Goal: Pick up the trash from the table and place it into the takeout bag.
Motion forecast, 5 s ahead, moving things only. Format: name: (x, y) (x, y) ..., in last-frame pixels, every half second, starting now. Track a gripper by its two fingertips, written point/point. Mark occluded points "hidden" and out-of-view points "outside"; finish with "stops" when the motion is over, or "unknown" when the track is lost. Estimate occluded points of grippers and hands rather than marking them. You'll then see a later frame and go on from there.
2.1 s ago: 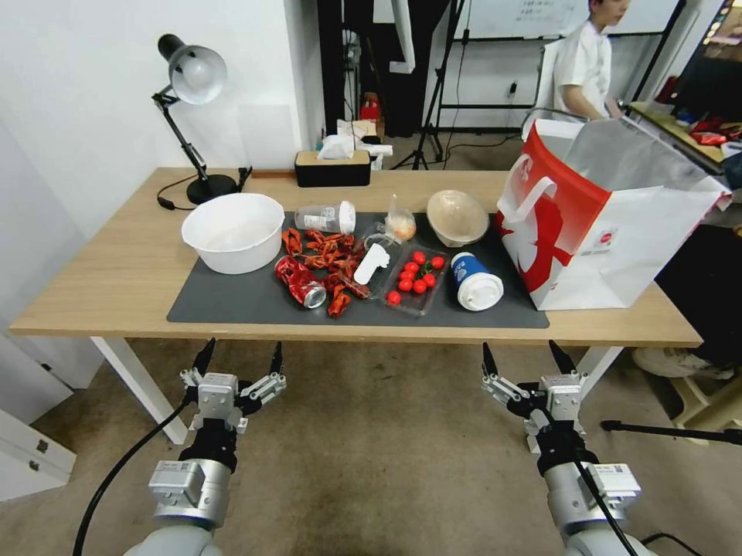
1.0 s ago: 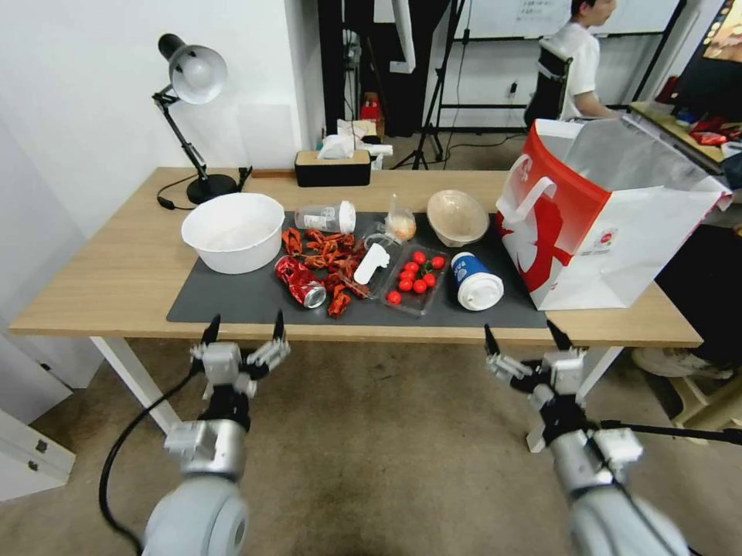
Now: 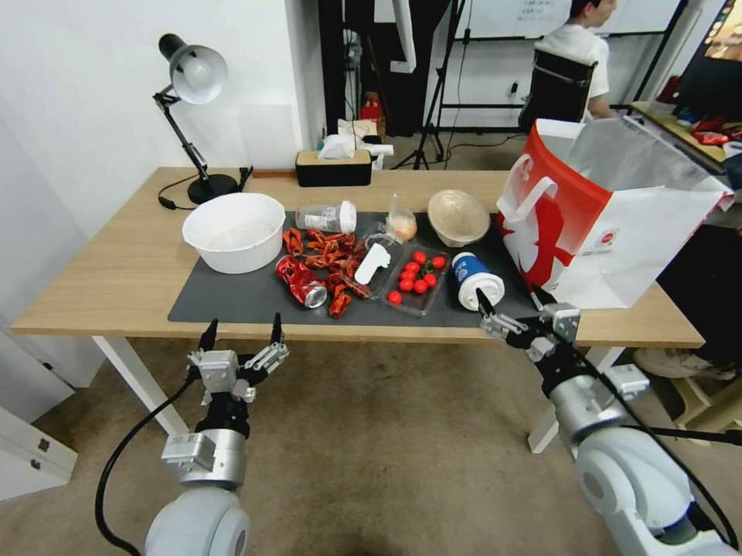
blue paper cup with white lid: (475, 281) (475, 281) (475, 281) (475, 281) (475, 281) (476, 281) (479, 276) (502, 229) (579, 108) hidden hidden
robot's right gripper: (534, 284)/(480, 289) (526, 239)/(476, 236) (504, 248)/(457, 242) (501, 267)/(453, 261) (500, 279)/(453, 273) (499, 286)/(452, 278) (495, 287)/(462, 281) (498, 248)/(463, 246) (580, 103)/(536, 100) (659, 97)/(607, 90) (666, 113)/(600, 104)

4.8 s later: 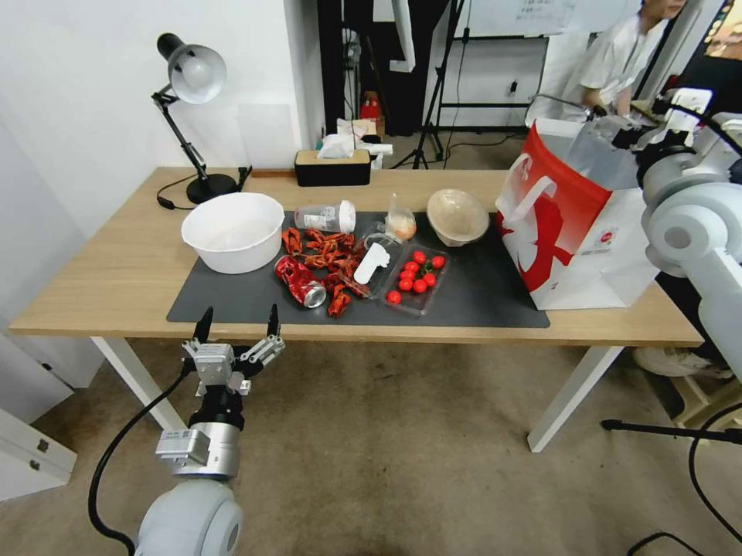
robot's left gripper: (214, 309)/(275, 306) (212, 309)/(273, 305) (213, 310)/(272, 307) (212, 313)/(272, 310) (220, 323)/(279, 321) (220, 333)/(278, 331) (221, 334)/(279, 332) (222, 337)/(280, 335) (223, 336)/(280, 334) (225, 338)/(281, 335) (222, 342)/(279, 338)
robot's right gripper: (671, 108)/(604, 99) (652, 108)/(587, 101) (594, 112)/(532, 114) (557, 196)/(497, 205) (558, 299)/(500, 304) (551, 329)/(497, 332) (549, 335)/(496, 338) (536, 333)/(483, 337) (509, 283)/(458, 293) (475, 246)/(427, 253) (483, 233)/(438, 223)

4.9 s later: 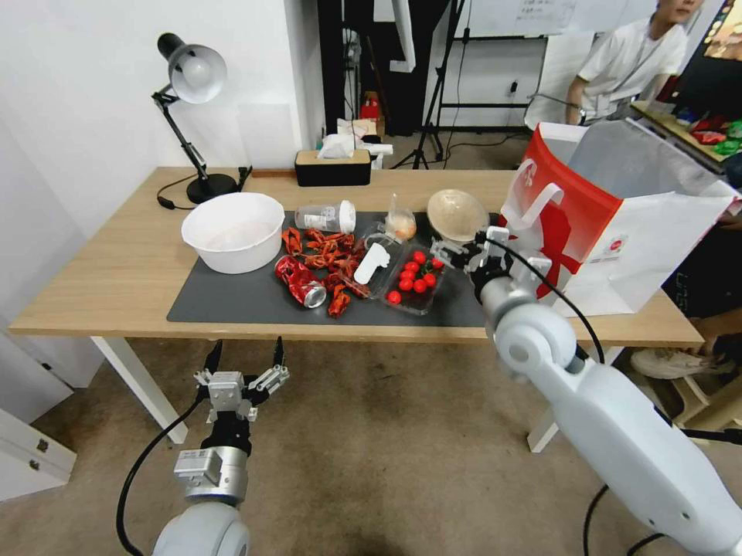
robot's right gripper: (479, 235)/(435, 227) (486, 228)/(447, 206) (487, 239)/(451, 211) (489, 243)/(455, 214) (490, 248)/(458, 220) (481, 248)/(450, 219) (482, 247)/(450, 219) (476, 249)/(455, 230) (476, 245)/(471, 240) (480, 235)/(479, 234) (462, 227)/(461, 226)

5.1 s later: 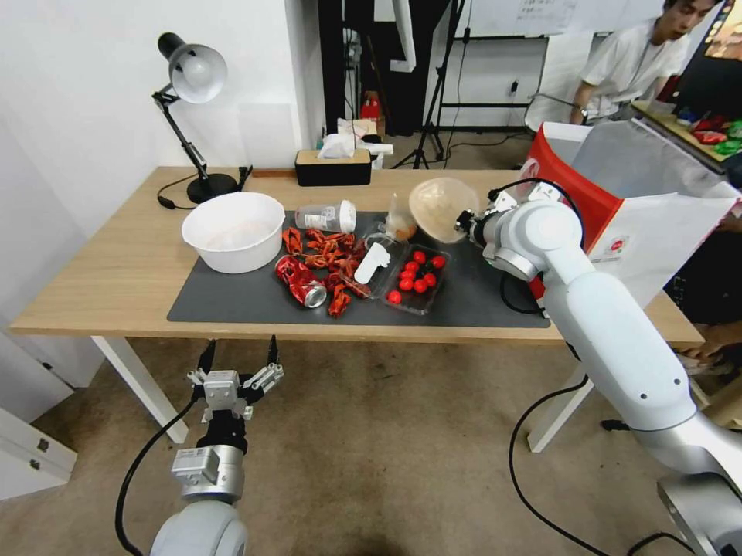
beige paper bowl: (444, 210) (436, 199) (471, 109) (585, 92) hidden hidden hidden hidden hidden hidden hidden
robot's left gripper: (216, 341)/(274, 337) (211, 341)/(270, 336) (206, 339)/(265, 334) (208, 337)/(268, 332) (205, 331)/(266, 327) (204, 330)/(265, 326) (199, 327)/(262, 323) (200, 328)/(262, 323) (201, 329)/(263, 323) (205, 331)/(266, 327) (206, 332)/(267, 328)
robot's right gripper: (459, 227)/(458, 226) (453, 215)/(452, 214) (511, 116)/(510, 115) (670, 88)/(669, 87) (673, 122)/(645, 113) (674, 123)/(609, 103) (621, 91)/(555, 82) (582, 125)/(511, 137) (575, 203)/(504, 211) (573, 281)/(504, 282) (568, 323)/(504, 320)

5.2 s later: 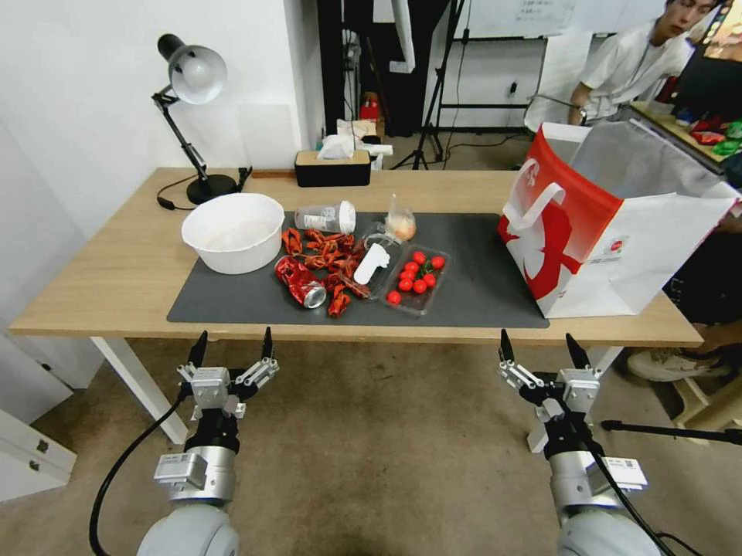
robot's right gripper: (569, 332)/(506, 328) (560, 342)/(500, 337) (556, 344)/(497, 339) (547, 336)/(488, 334) (504, 275)/(452, 281) (462, 196)/(414, 201) (431, 181)/(385, 181) (424, 197)/(382, 196) (421, 212)/(382, 213) (420, 221)/(381, 222) (415, 218)/(393, 218)

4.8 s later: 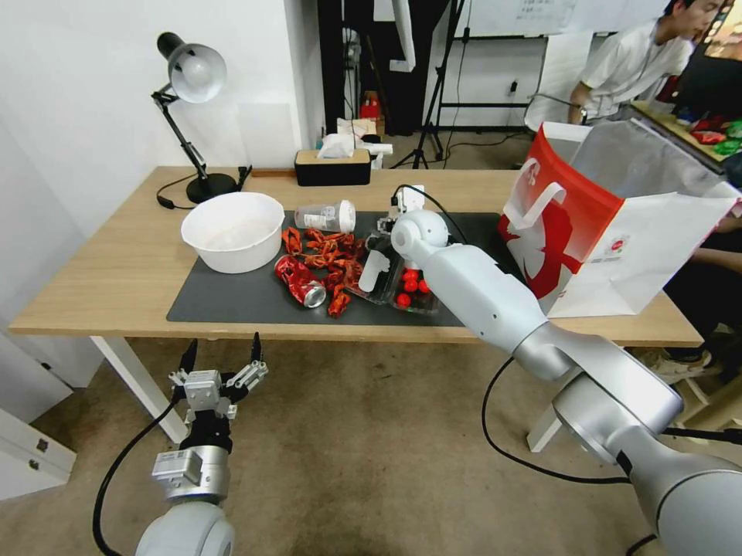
small clear plastic bag with food scraps: (400, 222) (405, 214) (403, 183) (466, 88) (576, 115) (586, 137) (595, 159) hidden hidden hidden hidden
robot's right gripper: (417, 220)/(385, 220) (410, 213)/(400, 213) (408, 171)/(408, 171) (471, 56)/(471, 56) (608, 72)/(608, 72) (628, 126)/(620, 125) (644, 136)/(597, 133) (650, 148)/(582, 147) (644, 157)/(577, 153) (644, 150)/(577, 145) (613, 104)/(549, 98)

